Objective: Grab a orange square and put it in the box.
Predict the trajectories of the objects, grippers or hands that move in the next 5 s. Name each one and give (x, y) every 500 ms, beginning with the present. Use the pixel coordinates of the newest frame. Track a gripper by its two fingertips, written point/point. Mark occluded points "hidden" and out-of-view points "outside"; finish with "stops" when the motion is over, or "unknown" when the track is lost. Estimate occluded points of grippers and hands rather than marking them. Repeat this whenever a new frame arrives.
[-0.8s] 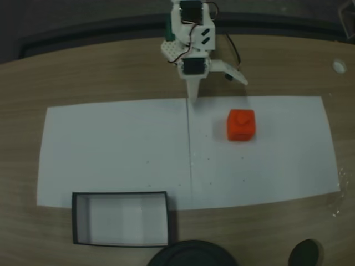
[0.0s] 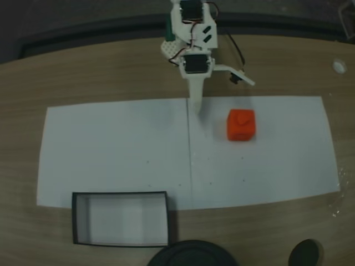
orange cube: (241, 125) (241, 125) (241, 125) (241, 125) (241, 125) (241, 124) (240, 124) (230, 130) (180, 162) (129, 194) (127, 210)
gripper: (199, 115)/(199, 115) (213, 106)/(208, 99) (266, 101)/(242, 85) (254, 127)/(233, 110) (250, 130)/(229, 112) (253, 124)/(231, 106) (249, 127)/(228, 110) (248, 130)/(232, 118) (224, 147)/(212, 130) (115, 183)/(120, 168) (123, 220)/(128, 200)

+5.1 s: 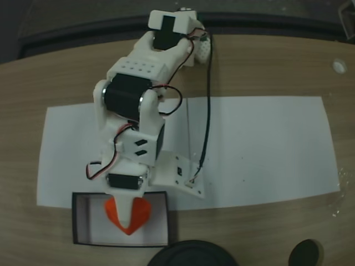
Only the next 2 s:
orange cube: (128, 212) (113, 225) (104, 226) (100, 226) (100, 226)
gripper: (124, 220)/(129, 200) (125, 207)/(132, 185) (112, 64)/(112, 64) (183, 22)/(183, 22) (185, 25)/(185, 25)

